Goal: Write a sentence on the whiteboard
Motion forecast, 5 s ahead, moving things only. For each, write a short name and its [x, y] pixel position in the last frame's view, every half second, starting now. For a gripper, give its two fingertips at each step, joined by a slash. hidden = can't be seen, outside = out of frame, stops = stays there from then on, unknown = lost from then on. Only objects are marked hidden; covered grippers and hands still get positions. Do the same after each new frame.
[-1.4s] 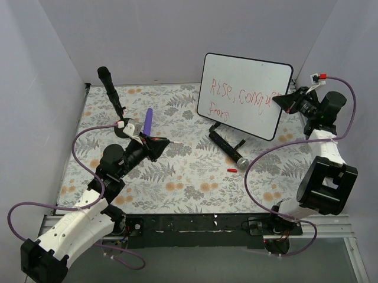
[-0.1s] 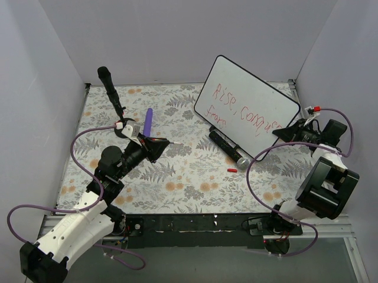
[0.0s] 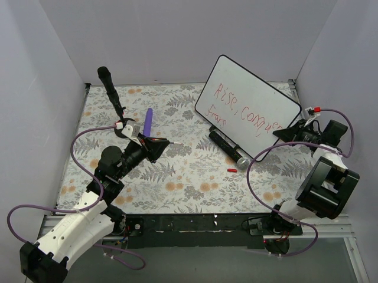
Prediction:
black microphone with silver head: [229, 150] [222, 154] [215, 159] [213, 160] [214, 160] [214, 160] [215, 159] [217, 158] [221, 155] [223, 154] [224, 153]
red marker cap: [232, 170] [226, 174] [219, 177] [217, 179] [217, 179] [217, 179] hidden hidden hidden hidden hidden
thin white marker pen: [168, 141] [167, 143] [167, 145] [169, 148] [171, 153] [171, 156] [169, 158] stops
robot's left gripper: [167, 139]/[168, 140] [167, 140]/[168, 141] [166, 140]/[168, 141] [169, 147]/[170, 148] [170, 150]/[171, 150] [171, 152]/[172, 153] [167, 156]/[168, 156] stops
robot's right gripper: [274, 132]/[275, 132] [273, 138]/[277, 137] [273, 139]/[280, 137] [272, 142]/[283, 138] [277, 154]/[289, 147] [239, 169]/[243, 156] [214, 191]/[214, 181] [216, 190]/[218, 179] [216, 187]/[220, 177] [215, 182]/[218, 176] [217, 181]/[218, 176]

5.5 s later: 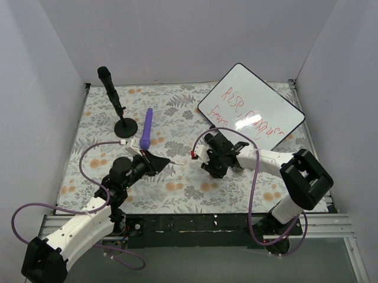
red marker cap: hidden [210, 174] [206, 175] [203, 173] [199, 171] [197, 170] stops
thin white marker pen: [169, 162] [175, 166] [179, 168] [180, 167] stops
robot's left gripper: [168, 159]/[169, 159] [172, 164]/[173, 163] [177, 166]/[178, 165] stops
robot's right gripper: [213, 177]/[214, 173] [213, 175]/[213, 175] [205, 178]/[205, 178] [198, 171]/[198, 171] stops

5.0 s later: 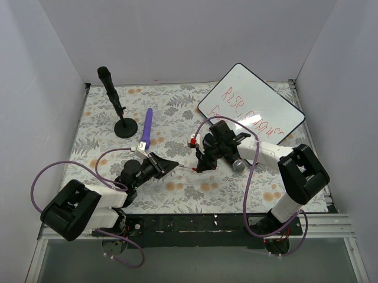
red marker cap: [197, 170] [197, 170] [197, 169] [197, 168] [198, 167] [198, 167] [200, 166] [203, 167] [204, 166] [204, 164] [205, 162]
thin white marker pen: [182, 166] [184, 167] [186, 166] [186, 165] [187, 164] [186, 164] [189, 163] [192, 163] [193, 162] [193, 161] [194, 159]
robot's left gripper: [177, 163]/[178, 163] [180, 164]/[181, 163] [185, 165]/[186, 164] [186, 163]/[186, 162] [185, 163]/[186, 162] [185, 162]/[185, 161] [186, 161]/[187, 160] [191, 161]/[192, 160] [194, 160]/[195, 160] [190, 163]/[195, 159] [171, 150]/[184, 146]
robot's right gripper: [196, 170]/[196, 170] [196, 170]/[196, 170] [196, 169]/[196, 169] [196, 169]/[196, 168] [194, 170]/[195, 165] [194, 168]/[194, 166] [195, 166]/[195, 166] [198, 167]/[199, 166] [201, 168]/[202, 164] [209, 151]/[212, 138] [233, 129]/[245, 112]

